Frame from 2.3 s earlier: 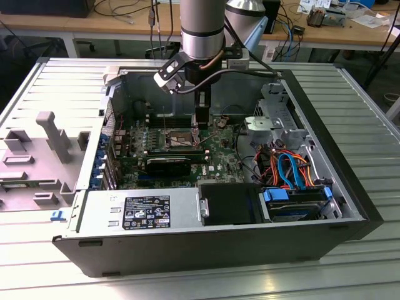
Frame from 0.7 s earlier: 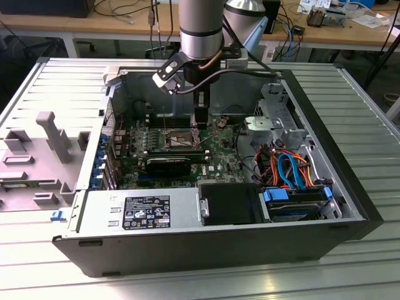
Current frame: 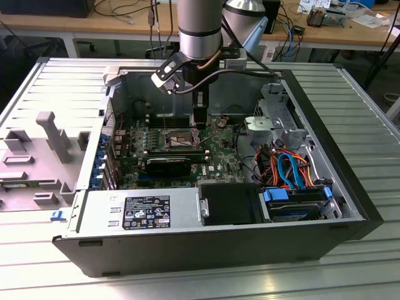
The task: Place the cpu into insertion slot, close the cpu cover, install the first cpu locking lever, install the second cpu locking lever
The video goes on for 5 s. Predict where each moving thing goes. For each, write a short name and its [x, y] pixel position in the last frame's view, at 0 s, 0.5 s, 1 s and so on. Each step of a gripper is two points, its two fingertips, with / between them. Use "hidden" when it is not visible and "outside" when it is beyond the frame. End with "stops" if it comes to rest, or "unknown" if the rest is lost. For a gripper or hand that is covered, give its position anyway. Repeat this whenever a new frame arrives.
cpu chip: [200, 121] [199, 121] [198, 121] [196, 121] [194, 121] [193, 121] [192, 121] stops
gripper: [201, 128]/[202, 115] [201, 128]/[201, 115] [200, 128]/[200, 115] [198, 128]/[199, 115] [195, 128]/[196, 115] [195, 128]/[195, 115] [194, 128]/[195, 115] stops

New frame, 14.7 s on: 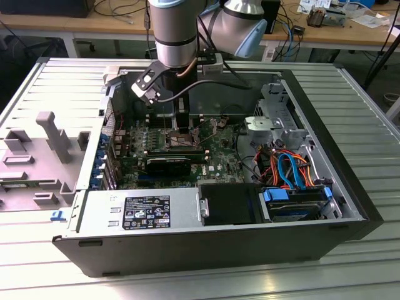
cpu chip: [182, 124] [182, 126] [182, 128] [182, 128] [182, 129] [182, 129] [182, 130] [182, 131] [182, 132] stops
gripper: [184, 132]/[183, 119] [184, 134]/[183, 122] [184, 134]/[183, 122] [184, 135]/[183, 122] [184, 135]/[183, 123] [184, 136]/[183, 124] [184, 137]/[183, 125] [184, 138]/[183, 126] [184, 140]/[183, 128] stops

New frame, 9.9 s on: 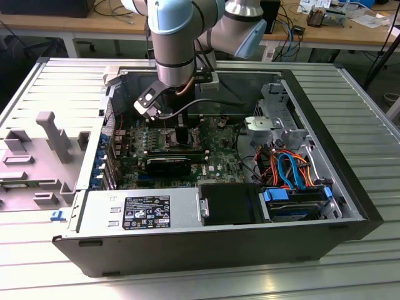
gripper: [183, 145]/[182, 130] [183, 143]/[182, 128] [183, 144]/[182, 128] [183, 145]/[182, 129] [183, 145]/[182, 130] [183, 145]/[181, 130] [183, 144]/[181, 129] [183, 141]/[181, 126] [183, 138]/[182, 123] [184, 135]/[183, 127] [185, 133]/[185, 132]

